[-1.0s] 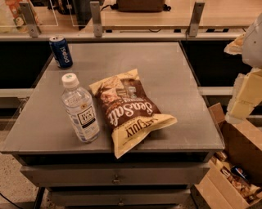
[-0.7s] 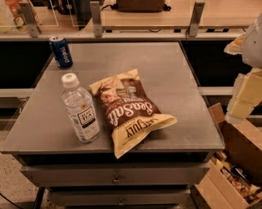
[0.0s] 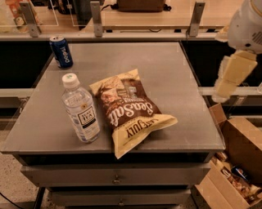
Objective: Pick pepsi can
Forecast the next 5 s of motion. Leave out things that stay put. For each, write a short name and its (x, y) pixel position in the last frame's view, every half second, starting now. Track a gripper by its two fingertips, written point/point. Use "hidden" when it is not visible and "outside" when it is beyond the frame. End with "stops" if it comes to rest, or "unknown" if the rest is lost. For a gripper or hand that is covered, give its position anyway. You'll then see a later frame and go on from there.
robot gripper: (219, 100)/(217, 38) (197, 81)/(200, 28) (166, 73)/(179, 29) (137, 71)/(154, 27) (135, 65)/(153, 22) (122, 61)/(140, 21) (103, 57)/(122, 21) (86, 59)/(107, 27) (66, 60)/(91, 29) (66, 62)/(89, 31) (65, 67)/(86, 37)

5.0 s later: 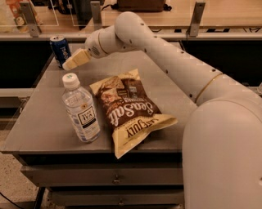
blue pepsi can: (61, 52) (61, 52) (61, 52) (61, 52) (61, 52) (60, 52) (58, 53) (57, 50) (56, 44) (58, 38) (61, 33)
robot gripper: (65, 67)/(86, 37) (60, 72)/(79, 41) (55, 75)/(73, 44) (53, 73)/(69, 43) (50, 71)/(65, 42) (50, 66)/(63, 44) (52, 59)/(60, 46) (52, 56)/(59, 43) (51, 49)/(59, 37) (53, 44)/(61, 31) (55, 39)/(63, 26)

